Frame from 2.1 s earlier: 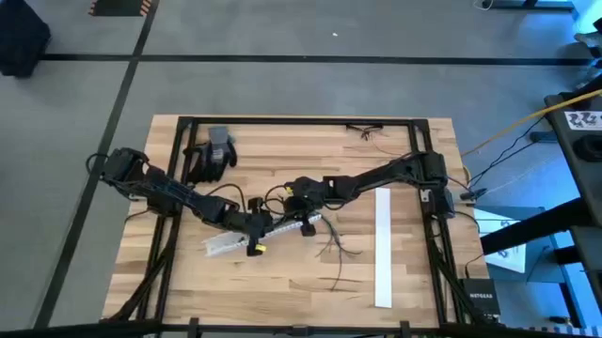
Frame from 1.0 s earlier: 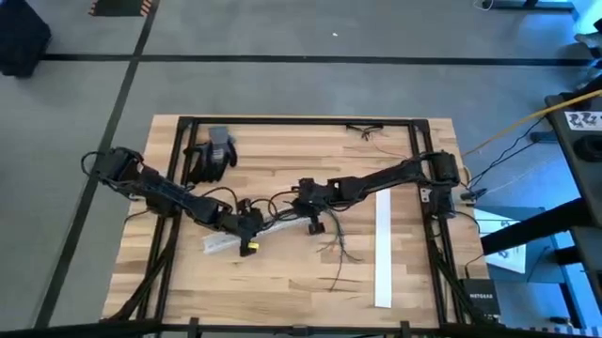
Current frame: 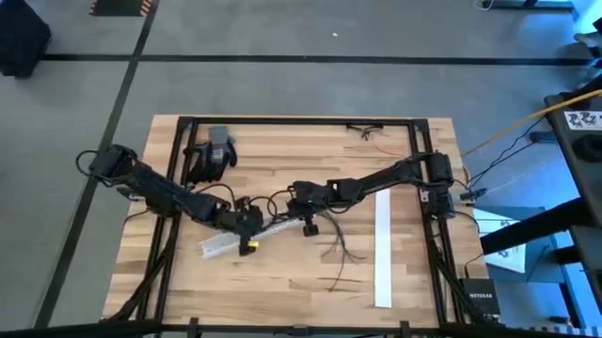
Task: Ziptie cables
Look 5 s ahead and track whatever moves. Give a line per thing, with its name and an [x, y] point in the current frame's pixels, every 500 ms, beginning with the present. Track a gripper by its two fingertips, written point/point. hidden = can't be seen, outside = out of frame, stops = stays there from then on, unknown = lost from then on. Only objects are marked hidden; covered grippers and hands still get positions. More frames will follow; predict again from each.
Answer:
white slotted cable duct: [261, 232] [261, 232] [261, 232] [261, 231] [260, 230] [259, 231] [254, 233] [248, 234] [242, 236] [236, 237] [237, 237]
bundle of thin wires: [314, 220] [314, 220] [314, 220] [314, 220] [314, 220] [314, 220] [313, 221] [310, 223] [307, 224] stops
right gripper: [286, 219]/[284, 214] [287, 219]/[285, 214] [287, 219]/[285, 214] [287, 219]/[285, 214] [286, 219]/[284, 214] [286, 219]/[284, 214] [285, 219]/[283, 214] [285, 222]/[282, 215] [287, 226]/[283, 217] [289, 231]/[283, 219] [285, 227]/[281, 216]

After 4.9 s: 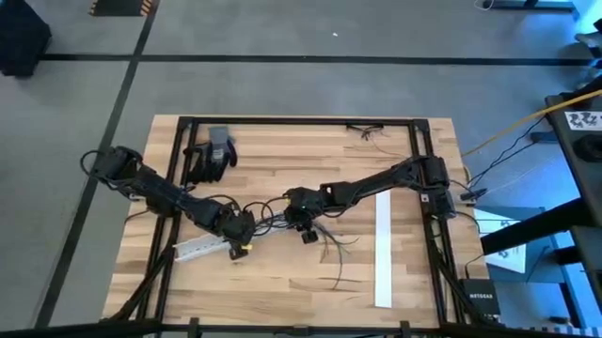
white slotted cable duct: [236, 237] [239, 238] [242, 243] [240, 237] [238, 231] [238, 230] [239, 231] [245, 230] [251, 229] [258, 228] [258, 225]
bundle of thin wires: [303, 226] [303, 226] [301, 223] [290, 220] [280, 217] [276, 217] [276, 217] [278, 217] [282, 217] stops
left gripper: [256, 232]/[255, 227] [258, 231]/[256, 226] [262, 234]/[260, 229] [251, 234]/[250, 230] [241, 235]/[241, 231] [231, 237]/[231, 233] [230, 238]/[230, 234] [231, 239]/[231, 235] [231, 240]/[232, 236] [231, 241]/[232, 237] [235, 237]/[235, 232]
right gripper: [285, 227]/[280, 216] [287, 225]/[283, 215] [287, 220]/[285, 210] [286, 217]/[285, 209] [285, 215]/[284, 209] [285, 214]/[284, 208] [285, 214]/[284, 208] [291, 214]/[289, 208] [298, 213]/[296, 207] [306, 212]/[303, 206] [277, 220]/[273, 207]

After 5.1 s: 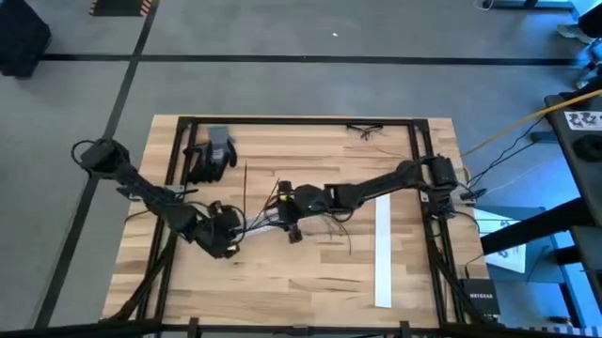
bundle of thin wires: [286, 217] [287, 216] [289, 217] [292, 221] [293, 223] [293, 223] [293, 223] [293, 223] [293, 224] stops
left gripper: [236, 236]/[235, 231] [242, 235]/[241, 230] [245, 235]/[244, 230] [245, 235]/[244, 230] [245, 235]/[244, 230] [245, 235]/[244, 230] [245, 235]/[244, 230] [245, 235]/[244, 230] [247, 237]/[246, 228] [251, 229]/[247, 218] [255, 224]/[251, 212]
right gripper: [268, 223]/[264, 207] [260, 214]/[259, 198] [260, 214]/[260, 195] [264, 223]/[262, 205] [268, 227]/[265, 209] [271, 224]/[269, 206] [276, 219]/[273, 201] [293, 215]/[288, 198] [311, 207]/[307, 191] [329, 201]/[326, 185] [355, 207]/[355, 191]

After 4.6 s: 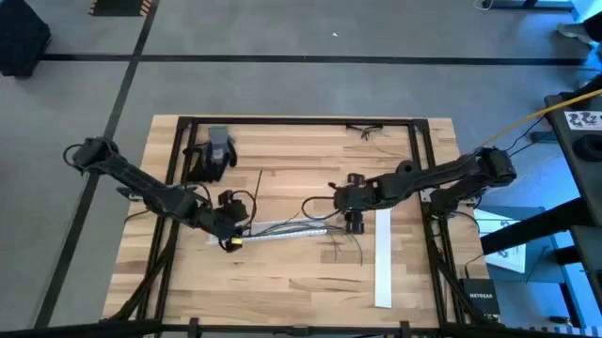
flat white duct cover: [383, 247] [383, 247] [383, 247] [386, 246] [393, 243] [391, 238] [357, 256] stops
left gripper: [251, 228]/[247, 217] [255, 223]/[251, 212] [257, 222]/[253, 209] [257, 222]/[253, 209] [257, 222]/[253, 209] [258, 222]/[254, 209] [262, 222]/[260, 208] [266, 222]/[263, 209] [269, 210]/[265, 198] stops
right gripper: [331, 200]/[328, 184] [358, 207]/[358, 191] [371, 212]/[373, 196] [371, 213]/[372, 200] [370, 213]/[370, 202] [358, 212]/[359, 200] [345, 207]/[350, 186] [340, 212]/[342, 194] [331, 232]/[329, 218] [332, 236]/[330, 225] [335, 233]/[334, 222]

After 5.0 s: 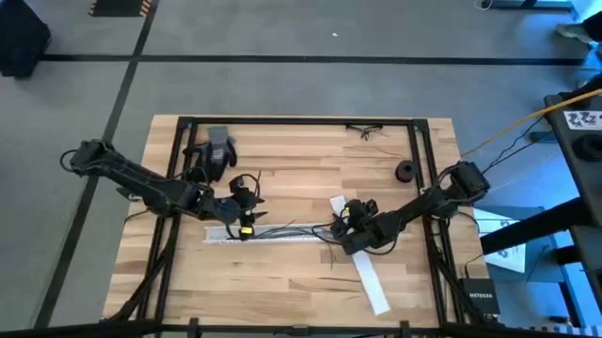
flat white duct cover: [359, 254] [362, 255] [364, 255] [364, 255] [370, 250] [374, 244] [373, 245] stops
left gripper: [268, 212]/[264, 201] [270, 214]/[267, 202] [272, 215]/[269, 203] [272, 215]/[269, 203] [272, 215]/[269, 203] [273, 215]/[271, 203] [280, 235]/[281, 222] [289, 247]/[290, 234] [294, 238]/[294, 225] [300, 232]/[300, 223] [307, 229]/[306, 223]
right gripper: [335, 233]/[334, 222] [334, 233]/[334, 221] [334, 233]/[334, 220] [334, 231]/[334, 218] [334, 229]/[334, 217] [333, 227]/[333, 215] [328, 226]/[329, 207] [326, 229]/[326, 212] stops

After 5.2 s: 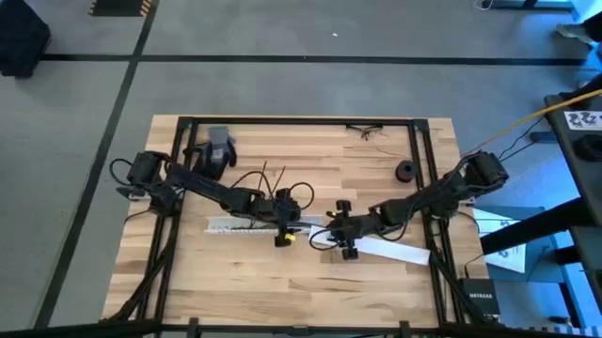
flat white duct cover: [370, 246] [371, 245] [371, 243] [371, 244] [371, 244] [371, 245] [371, 249] [367, 257] [365, 262] [365, 258] [364, 255]
right gripper: [325, 230]/[325, 214] [325, 230]/[325, 214] [323, 231]/[322, 216] [323, 243]/[320, 230] [327, 246]/[323, 232] [329, 242]/[326, 227] [329, 248]/[326, 233] [322, 259]/[317, 242] [318, 263]/[314, 245] [322, 256]/[317, 240] [323, 259]/[321, 242]

